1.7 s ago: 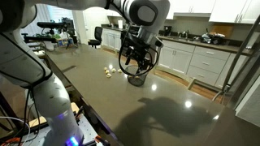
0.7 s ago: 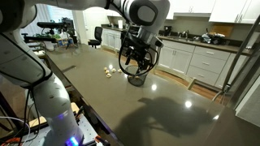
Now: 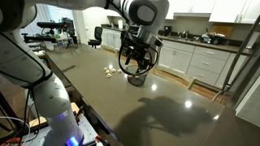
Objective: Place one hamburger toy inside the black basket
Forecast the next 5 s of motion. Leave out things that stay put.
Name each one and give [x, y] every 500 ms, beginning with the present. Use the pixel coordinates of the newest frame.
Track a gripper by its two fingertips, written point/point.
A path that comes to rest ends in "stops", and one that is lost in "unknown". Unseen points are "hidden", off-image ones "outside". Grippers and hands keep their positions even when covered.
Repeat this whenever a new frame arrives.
gripper: [137, 74]/[127, 65] [137, 70]/[127, 64] [133, 65]/[123, 61] [127, 62]/[117, 60] [125, 63]/[115, 61] [119, 65]/[110, 63] [112, 65]/[102, 63] [111, 65]/[102, 63] [110, 70]/[101, 68] [112, 74]/[103, 73] [113, 75]/[104, 74]

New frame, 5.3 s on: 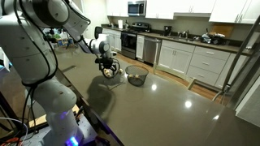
small hamburger toy: [109, 75] [109, 75] [109, 75] [110, 75] [110, 74] [111, 72] [116, 67] [123, 67] [130, 75] [137, 81] [138, 82]
gripper: [113, 75]/[104, 75] [113, 75]/[106, 75] [113, 75]/[107, 75] [112, 76]/[107, 76] [111, 76]/[108, 76] [112, 73]/[110, 73] [116, 69]/[114, 68] [125, 65]/[122, 65] [132, 65]/[129, 65] [135, 64]/[128, 64] [137, 63]/[127, 63]

